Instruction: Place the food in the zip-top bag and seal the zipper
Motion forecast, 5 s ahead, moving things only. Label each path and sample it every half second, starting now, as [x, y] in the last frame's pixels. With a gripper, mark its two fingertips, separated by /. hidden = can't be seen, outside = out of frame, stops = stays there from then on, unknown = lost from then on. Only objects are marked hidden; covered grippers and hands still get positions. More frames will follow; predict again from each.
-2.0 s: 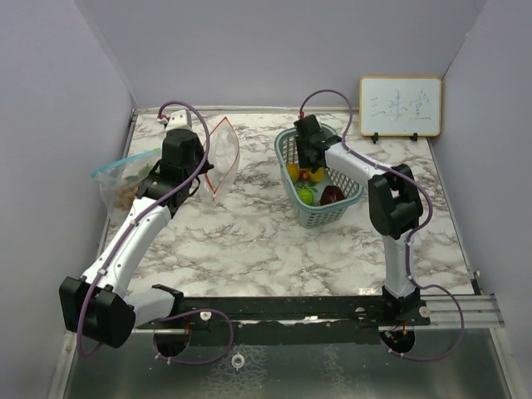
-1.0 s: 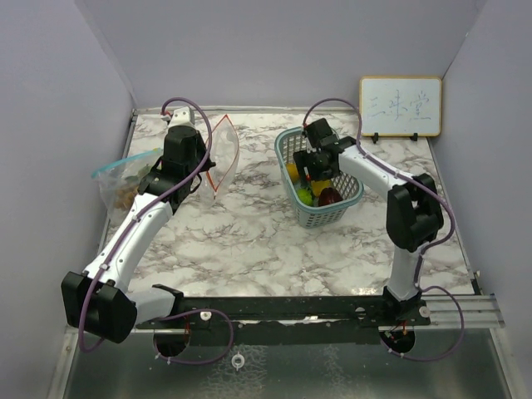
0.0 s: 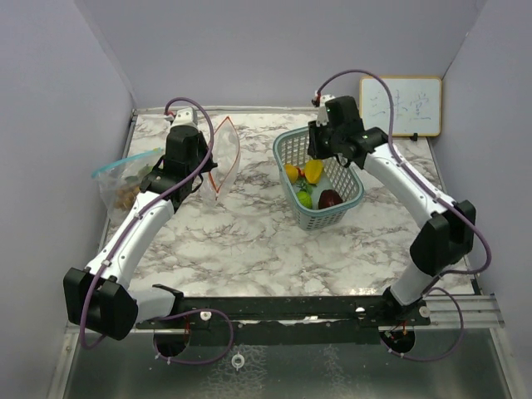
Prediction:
round orange fruit: [290, 173] [291, 171] [292, 168] [292, 164] [292, 163] [292, 163] [293, 162] [294, 161] [298, 149] [252, 137] [239, 149]
round green fruit: [303, 199] [303, 198] [303, 196] [299, 190] stops
leafy sprig with small red fruits: [303, 180] [303, 180] [305, 178] [306, 175] [306, 171] [307, 170] [307, 174] stops
yellow starfruit: [313, 170] [314, 170] [315, 170] [315, 167] [319, 164] stops
robot's left gripper: [211, 154]/[211, 154] [215, 155]/[215, 155] [216, 155]/[216, 155] [216, 156]/[216, 156] [216, 156]/[216, 156] [218, 155]/[218, 155] [220, 156]/[220, 156] [222, 153]/[222, 153] [222, 152]/[222, 152] [227, 152]/[227, 152] [228, 153]/[228, 153]
robot's right gripper: [308, 153]/[313, 151] [291, 158]/[314, 155] [302, 168]/[326, 168] [314, 169]/[322, 169] [316, 148]/[320, 148] [288, 147]/[309, 144] [286, 165]/[306, 160] [288, 163]/[297, 160] [294, 147]/[305, 143] [248, 133]/[253, 130] [238, 145]/[244, 146]

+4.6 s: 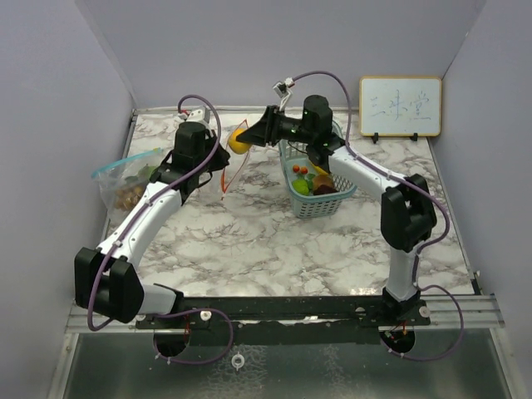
teal plastic basket: [317, 169] [317, 169] [317, 169] [317, 169] [317, 169] [319, 174] [322, 183] stops
round orange fruit: [239, 141] [239, 151] [238, 162] [232, 177] stops
round green fruit: [300, 187] [300, 187] [300, 187] [300, 187] [300, 187] [302, 192] [303, 200] [303, 200] [303, 201] [304, 195] [292, 168]
yellow starfruit: [320, 162] [320, 162] [320, 162] [320, 162] [320, 162] [321, 167] [322, 175] [323, 174] hidden [325, 174] [323, 174]
brown kiwi: [322, 183] [322, 183] [322, 183] [322, 183] [322, 183] hidden [323, 195] stops
dark red apple: [325, 193] [325, 193] [325, 193] [325, 193] [325, 193] [327, 200] [330, 210] stops
robot's right gripper: [238, 137]/[242, 136] [242, 151]/[251, 151] [243, 143]/[264, 138] [303, 146]/[329, 142] [310, 185]/[334, 179] [314, 202]/[332, 197] [317, 177]/[322, 176] [303, 180]/[323, 175] [297, 203]/[317, 199] [294, 197]/[307, 194] [292, 151]/[305, 148]

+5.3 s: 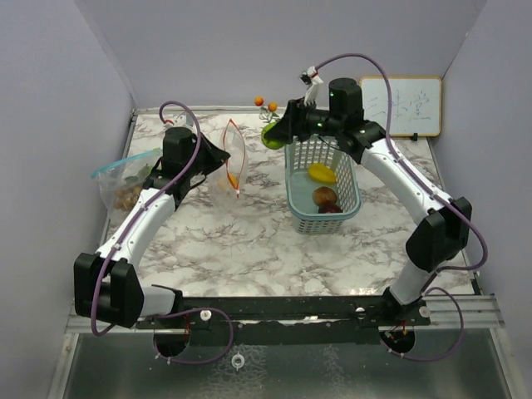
clear zip-top bag with red zipper: [229, 167] [229, 169] [229, 172] [219, 180] [226, 180] [232, 181] [239, 175] [241, 175] stops
round orange fruit: [229, 180] [228, 185] [224, 190] [207, 195] [213, 190] [209, 192] [233, 188] [235, 189] stops
round green fruit: [274, 136] [240, 153] [243, 166] [241, 182] [233, 190] [229, 191] [244, 185] [247, 187] [249, 194] stops
leafy sprig with small red fruits: [267, 109] [237, 129] [244, 137] hidden hidden [258, 179] [265, 170] [268, 157] [266, 176] [248, 162] [244, 169]
robot's right gripper: [266, 135]/[275, 131] [226, 150]/[232, 151] [234, 165]/[247, 162] [233, 182]/[246, 173] [229, 186]/[251, 169] [245, 153]/[271, 142] [251, 156]/[272, 148] [259, 141]/[264, 139] [245, 159]/[250, 157] [238, 144]/[243, 141] [233, 157]/[250, 149]

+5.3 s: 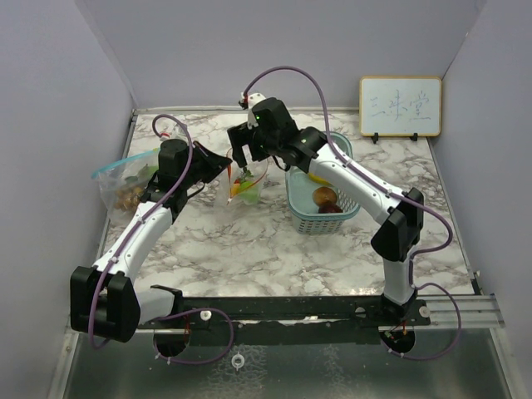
brown kiwi: [324, 196] [326, 196] [329, 196] hidden hidden [317, 190] hidden [311, 168] [283, 142] [246, 119] [210, 111]
robot's right gripper: [235, 155]/[260, 143] [311, 156]/[341, 149] [313, 194]/[336, 189] [317, 209]/[340, 204] [324, 199]/[327, 199] [309, 181]/[331, 176] [307, 193]/[324, 189] [314, 178]/[324, 177] [308, 156]/[318, 154] [255, 150]/[256, 149] [254, 152]/[268, 147]

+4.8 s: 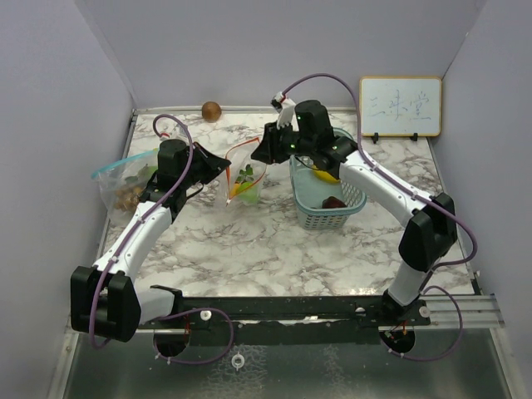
yellow starfruit: [327, 171] [327, 171] [327, 171] [328, 170] [325, 173] [327, 151] [252, 149] [245, 182] [242, 196] stops
robot's right gripper: [252, 156]/[257, 153] [289, 148]/[311, 144] [304, 172]/[330, 166] [313, 168]/[336, 157] [316, 167]/[326, 163] [316, 145]/[328, 141] [248, 142]/[254, 137] [238, 159]/[253, 154] [291, 141]/[322, 135] [319, 185]/[345, 180] [319, 209]/[343, 203]

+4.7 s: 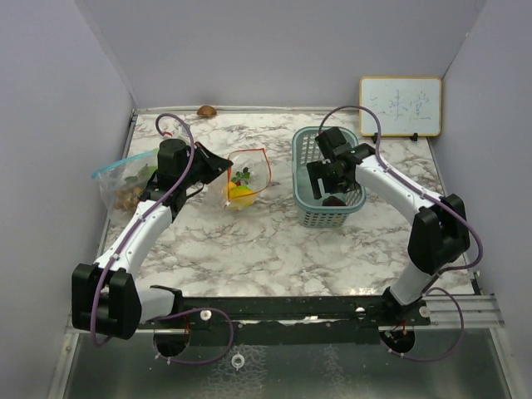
round orange fruit: [230, 190] [229, 191] [229, 191] [229, 191] [229, 191] [221, 189] stops
yellow starfruit: [242, 196] [241, 198] [241, 198] [240, 198] [240, 197] [229, 204] [223, 207] stops
dark red apple: [333, 205] [334, 207] [322, 179] [300, 159] [250, 170] [247, 181] [246, 184] stops
robot's right gripper: [319, 197]/[344, 191] [321, 212]/[342, 207] [317, 187]/[333, 183] [282, 135]/[296, 132] [235, 156]/[246, 154] [245, 146]/[270, 141] [302, 173]/[330, 170] [308, 211]/[328, 207] [305, 225]/[318, 222] [306, 197]/[321, 193] [278, 151]/[290, 145]

